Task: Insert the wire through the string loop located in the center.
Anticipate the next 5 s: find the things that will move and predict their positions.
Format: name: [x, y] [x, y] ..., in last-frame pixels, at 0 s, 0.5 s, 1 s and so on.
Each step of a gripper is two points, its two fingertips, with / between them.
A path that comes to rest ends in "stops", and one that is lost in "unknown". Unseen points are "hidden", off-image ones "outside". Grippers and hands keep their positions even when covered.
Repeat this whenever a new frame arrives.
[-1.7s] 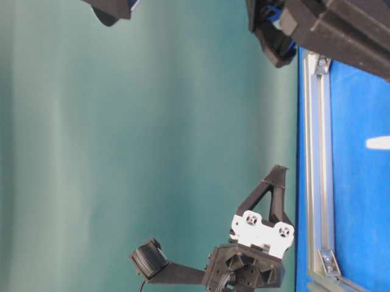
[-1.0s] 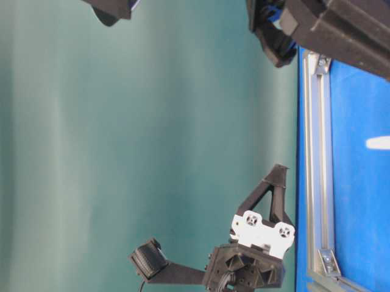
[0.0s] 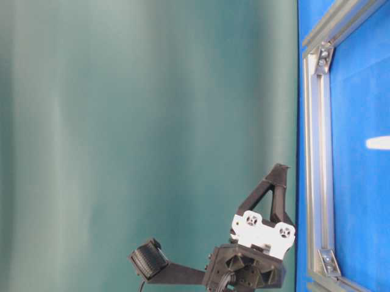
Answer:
black USB wire: hidden hidden [381, 84] [381, 84] [381, 84] [381, 84] [381, 84] [383, 88] [389, 97] hidden hidden
right gripper: outside outside [374, 33]/[381, 32] [374, 33]/[381, 32] [374, 33]/[381, 32] [374, 33]/[381, 32] [374, 33]/[381, 32] [377, 43]/[383, 41] [387, 68]/[389, 66] [387, 115]/[389, 113] [387, 134]/[389, 132]

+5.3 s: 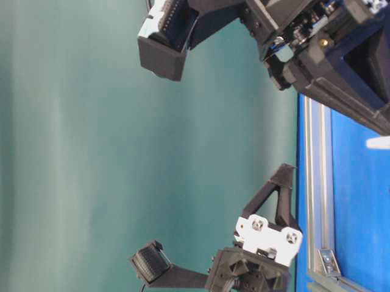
left gripper: [288, 165]/[291, 165] [319, 171]/[323, 171] [351, 176]/[355, 177] [355, 178]/[370, 182] [352, 177]/[380, 186] [372, 182]/[386, 191] [389, 186]/[389, 196] [389, 187]/[389, 197] [389, 190]/[389, 197] stops
right gripper: [387, 134]/[389, 132] [387, 134]/[389, 132] [387, 134]/[389, 132] [387, 134]/[389, 132] [387, 134]/[389, 132] [387, 134]/[389, 132] [387, 134]/[389, 132] [387, 134]/[389, 132] [386, 135]/[389, 130] [382, 137]/[389, 124] [379, 137]/[389, 119]

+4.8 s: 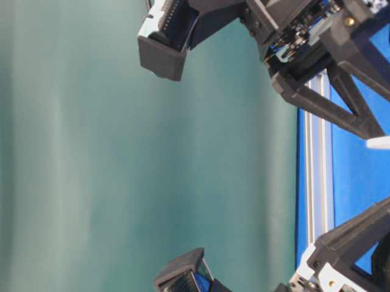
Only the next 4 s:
right gripper: [380, 138]/[389, 120] [379, 136]/[389, 117] [378, 134]/[389, 114] [378, 133]/[389, 113] [371, 133]/[389, 113] [339, 131]/[369, 111] [280, 128]/[316, 107] stops

